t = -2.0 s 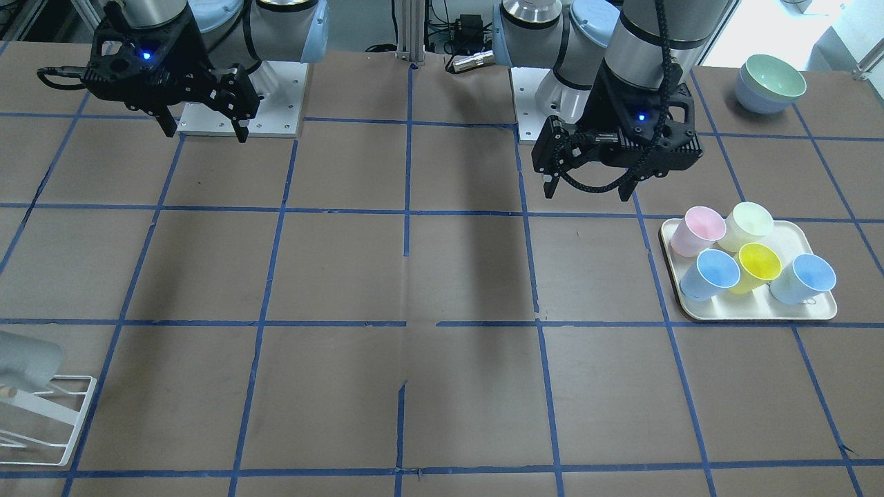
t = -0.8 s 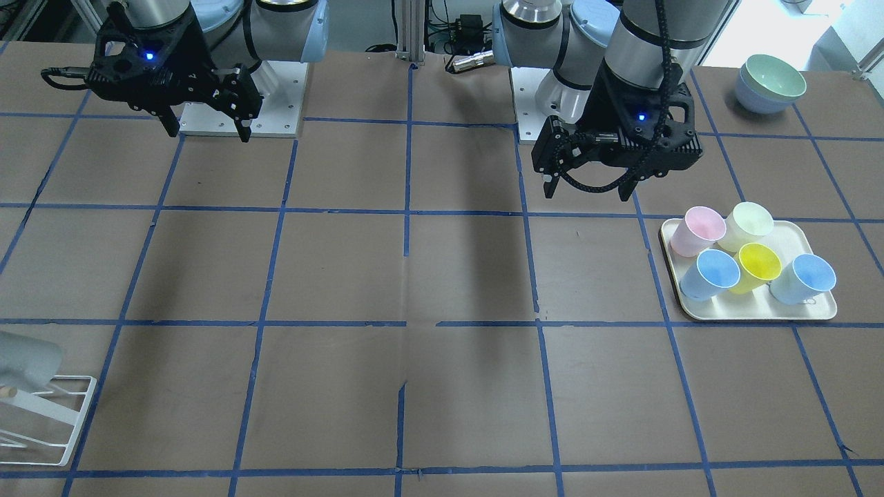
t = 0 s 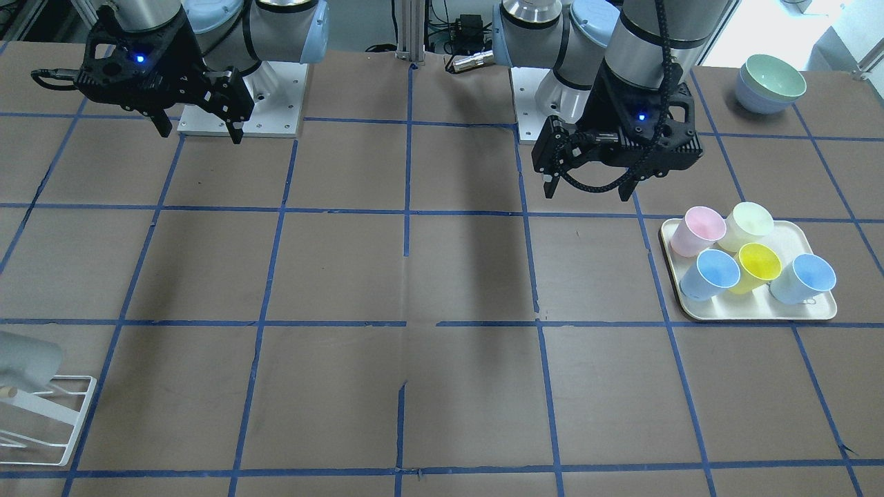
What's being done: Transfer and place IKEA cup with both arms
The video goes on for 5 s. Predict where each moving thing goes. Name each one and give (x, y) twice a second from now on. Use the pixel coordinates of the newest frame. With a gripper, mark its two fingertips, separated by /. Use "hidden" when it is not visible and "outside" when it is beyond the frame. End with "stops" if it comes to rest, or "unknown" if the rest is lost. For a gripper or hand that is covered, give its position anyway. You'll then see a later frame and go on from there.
robot's right gripper: (238, 138)/(173, 131) (236, 139)/(171, 133) (236, 140)/(171, 133) (231, 143)/(166, 136) (177, 163)/(114, 153) (116, 217)/(49, 212) (70, 250)/outside (45, 281)/outside (36, 308)/outside (36, 323)/outside (43, 329)/outside

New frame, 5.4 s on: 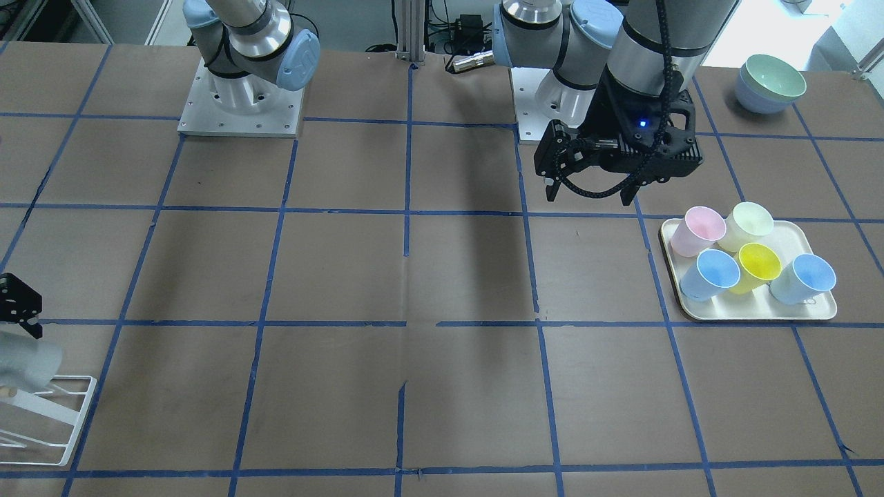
pale grey IKEA cup: (24, 360) (24, 360) (24, 360) (24, 360) (22, 361) (16, 362) (12, 353) (8, 343) (3, 333) (2, 303) (100, 284)
robot's right gripper: (41, 330)/outside (40, 331)/outside (43, 336)/outside (49, 339)/outside (46, 342)/outside (35, 345)/outside (24, 345)/outside (17, 332)/outside (8, 317)/outside outside (55, 260)/outside

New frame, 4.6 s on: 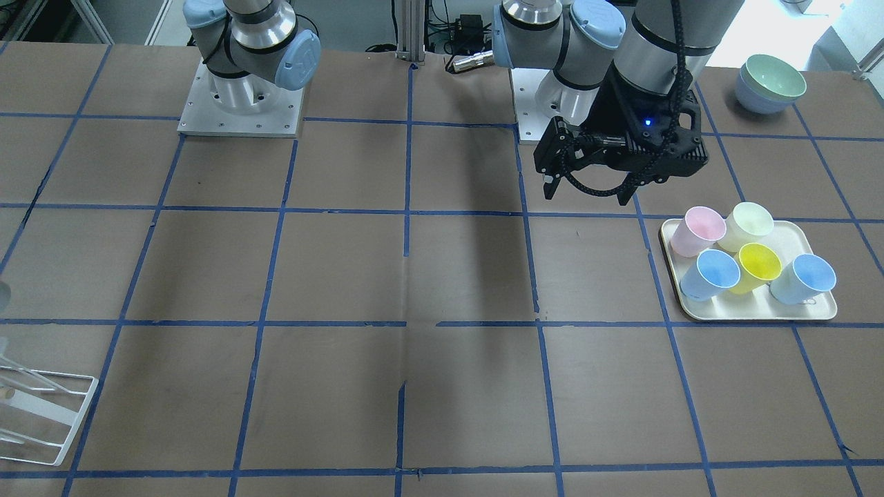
pale grey IKEA cup: (1, 295) (131, 280) (255, 263) (315, 229) (376, 195) (431, 163) (442, 155) stops
robot's left gripper: (617, 200)/(551, 195) (612, 205)/(551, 194) (593, 209)/(548, 187) (536, 204)/(508, 173) (510, 189)/(496, 142) (485, 175)/(474, 117) (465, 162)/(453, 108) (469, 160)/(458, 112) (470, 151)/(460, 104) (462, 140)/(458, 120) (460, 133)/(459, 130)
robot's right gripper: outside (92, 259)/(38, 286) (282, 239)/(243, 272) (380, 179)/(359, 218) (408, 158)/(402, 193) (437, 142)/(430, 175) (455, 129)/(447, 163) (450, 132)/(444, 165) stops

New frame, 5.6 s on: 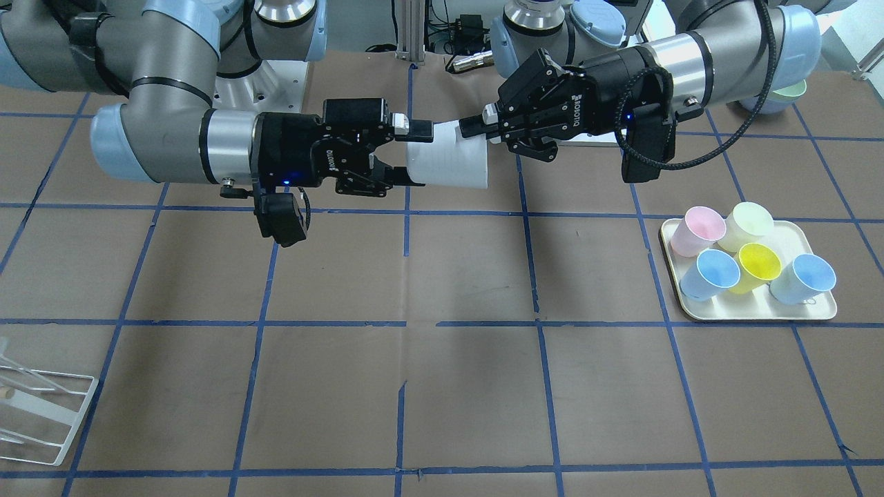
pale grey IKEA cup: (449, 155) (547, 184) (645, 213) (732, 230) (791, 218) (823, 214) (813, 220) (802, 226) (796, 228) stops
robot's left gripper: (461, 134)/(460, 132) (517, 194)/(515, 193) (624, 223)/(622, 222) (726, 213)/(724, 212) (786, 194)/(784, 193) (823, 196)/(821, 194) (808, 198)/(807, 197) (792, 204)/(790, 203) (785, 213)/(784, 212) (786, 218)/(780, 211) (808, 218)/(779, 188)
robot's right gripper: (427, 139)/(421, 176) (359, 188)/(350, 215) (317, 199)/(283, 207) (275, 179)/(223, 171) (280, 164)/(219, 152) (271, 163)/(207, 156) (253, 162)/(188, 156) stops

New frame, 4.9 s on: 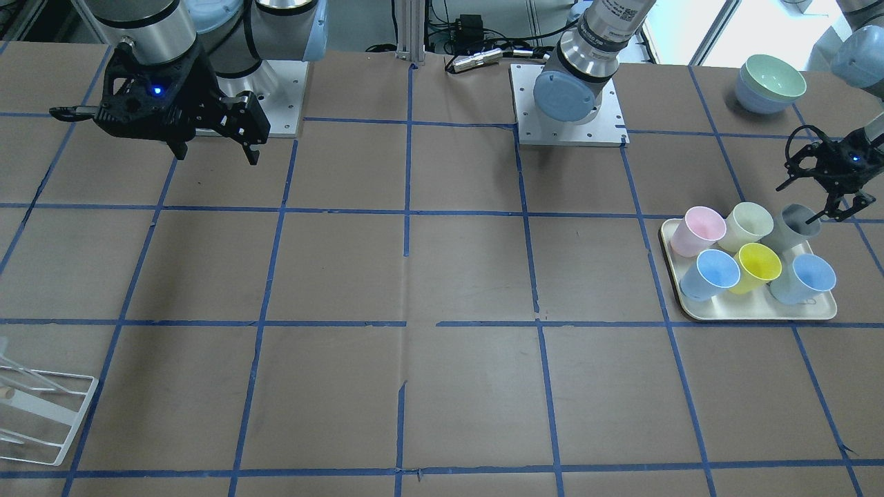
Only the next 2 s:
robot's left gripper: (803, 220)/(778, 192) (830, 204)/(790, 173) (823, 198)/(776, 173) (772, 195)/(718, 175) (666, 181)/(606, 172)

